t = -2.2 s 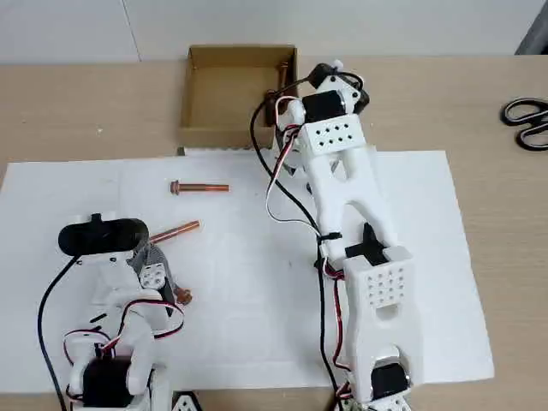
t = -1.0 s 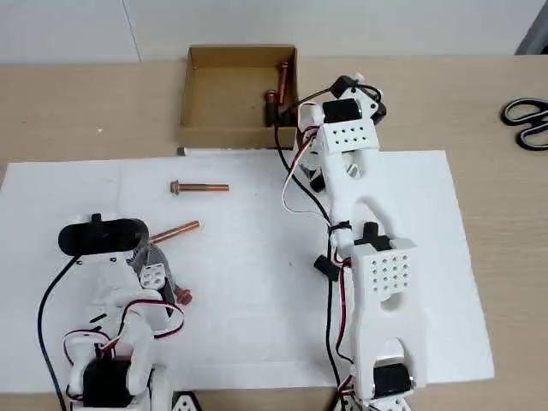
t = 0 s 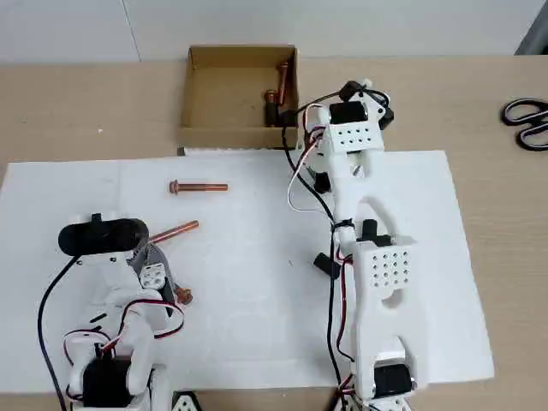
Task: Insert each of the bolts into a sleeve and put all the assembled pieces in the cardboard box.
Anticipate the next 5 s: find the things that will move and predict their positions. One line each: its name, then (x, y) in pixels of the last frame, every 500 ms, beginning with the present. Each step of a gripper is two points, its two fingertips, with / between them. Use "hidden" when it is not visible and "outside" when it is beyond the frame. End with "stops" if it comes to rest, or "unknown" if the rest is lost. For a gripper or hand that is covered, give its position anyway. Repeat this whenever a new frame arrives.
black sleeve: (322, 182) (321, 176) (330, 200) (339, 234) (345, 253) (346, 252) (352, 251) (357, 251) (360, 251) (360, 253) (359, 255)
left gripper: (144, 240)/(152, 243) (134, 221)/(143, 221) (121, 185)/(130, 184) (118, 195)/(129, 197) (138, 185)/(153, 181) (152, 197)/(167, 185) (163, 192)/(180, 179) (174, 187)/(193, 174) (183, 184)/(202, 172) (185, 188)/(204, 177) (184, 194)/(209, 174)
right gripper: (313, 182)/(333, 176) (312, 176)/(331, 172) (321, 201)/(341, 196) (329, 234)/(349, 229) (335, 249)/(355, 246) (337, 248)/(357, 244) (342, 248)/(363, 244) (347, 247)/(370, 244) (350, 247)/(373, 244) (349, 248)/(373, 247) (346, 250)/(371, 252)

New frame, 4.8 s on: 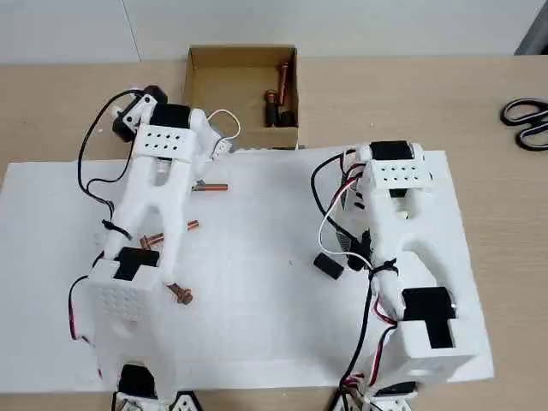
copper bolt: (199, 187) (199, 187) (199, 188) (198, 189) (197, 193) (193, 190) (188, 187) (196, 156) (204, 140) (215, 184) (219, 217)
black sleeve: (359, 255) (359, 255) (359, 255) (359, 255) (359, 255) (363, 252) (366, 249) (365, 241) (364, 235) hidden hidden
left gripper: (183, 193)/(203, 182) (185, 196)/(218, 164) (185, 200)/(212, 175) (185, 204)/(206, 185) (178, 208)/(196, 188) (178, 199)/(191, 184) (178, 189)/(187, 180) (185, 157)/(195, 148) (194, 140)/(204, 133) (207, 182)/(218, 179) (213, 215)/(227, 214)
right gripper: (347, 250)/(372, 252) (346, 250)/(371, 253) (346, 250)/(371, 252) (346, 249)/(371, 252) (347, 249)/(371, 252) (351, 247)/(374, 250) (355, 244)/(378, 249) (355, 238)/(376, 241) (351, 239)/(371, 240) (333, 271)/(353, 266) (311, 293)/(330, 284)

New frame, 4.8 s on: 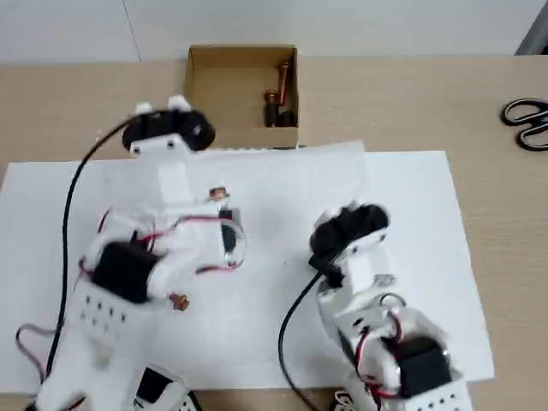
copper bolt: (222, 210) (216, 228) (219, 234) (235, 229) (236, 236) (240, 238) (238, 235) (237, 233) (240, 242) (246, 259) (253, 266)
black sleeve: hidden hidden hidden (253, 280) (267, 266) (264, 265) (259, 270) (257, 271) (258, 271) hidden hidden
left gripper: (216, 208)/(227, 206) (209, 226)/(227, 224) (209, 230)/(228, 226) (218, 221)/(241, 217) (221, 227)/(242, 223) (225, 228)/(246, 224) (225, 224)/(244, 222) (224, 221)/(243, 220) (228, 231)/(247, 230) (236, 252)/(254, 251) (232, 260)/(257, 260)
right gripper: (323, 289)/(342, 282) (294, 298)/(312, 287) (274, 292)/(291, 280) (249, 289)/(265, 273) (261, 273)/(277, 259) (258, 273)/(274, 258) (253, 278)/(270, 263) stops

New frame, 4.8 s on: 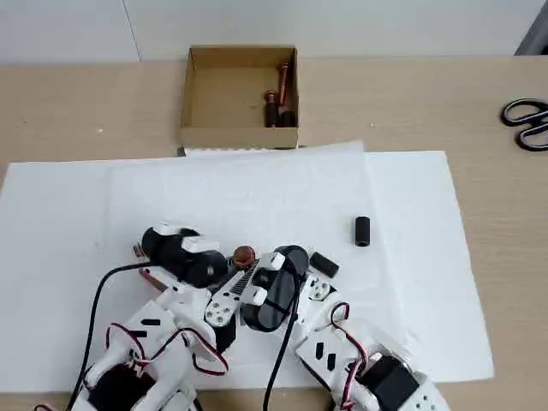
copper bolt: (249, 267) (258, 263) (266, 259) hidden hidden hidden hidden hidden hidden hidden hidden
left gripper: (241, 263)/(259, 260) (218, 255)/(254, 260) (196, 247)/(250, 260) (181, 248)/(205, 253) (182, 257)/(189, 258) (188, 271)/(196, 272) (189, 277)/(198, 278) stops
right gripper: (249, 278)/(265, 264) (255, 274)/(272, 260) (262, 270)/(279, 257) (270, 186)/(288, 176) (255, 110)/(274, 101) (245, 85)/(264, 78) (249, 83)/(268, 76) (245, 85)/(264, 80) (248, 99)/(267, 95) (249, 104)/(268, 100) (249, 105)/(269, 101)

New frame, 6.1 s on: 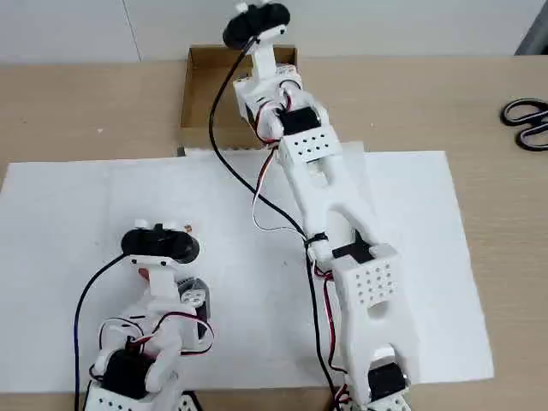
left gripper: (189, 277)/(198, 278) (189, 277)/(198, 278) (189, 277)/(198, 278) (189, 277)/(198, 278) (189, 277)/(198, 278) (183, 266)/(192, 267) (153, 216)/(163, 217) (132, 204)/(142, 205) (134, 209)/(143, 210) stops
right gripper: (247, 104)/(271, 99) (253, 109)/(277, 104) (259, 115)/(282, 110) (271, 125)/(293, 120) (291, 158)/(311, 153) (316, 222)/(336, 216) (321, 265)/(342, 258) (319, 276)/(341, 264) (316, 277)/(340, 263) (314, 276)/(338, 260) (313, 276)/(336, 256)

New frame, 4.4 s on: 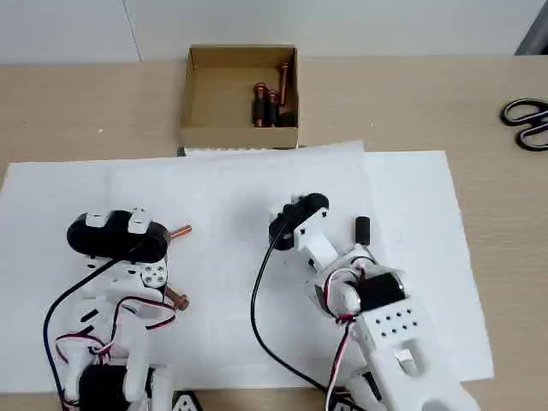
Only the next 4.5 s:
left gripper: (134, 209)/(143, 210) (134, 209)/(143, 210) (136, 211)/(145, 212) (138, 213)/(147, 214) (139, 215)/(148, 215) (140, 215)/(148, 216) (130, 218)/(139, 219) (113, 223)/(124, 223) (120, 241)/(132, 242) (134, 246)/(147, 257)
right gripper: (314, 277)/(338, 261) (313, 276)/(337, 256) (313, 276)/(336, 256) (314, 275)/(335, 256) (317, 274)/(332, 257) (317, 262)/(332, 246) (319, 257)/(336, 245) (323, 262)/(341, 254) stops

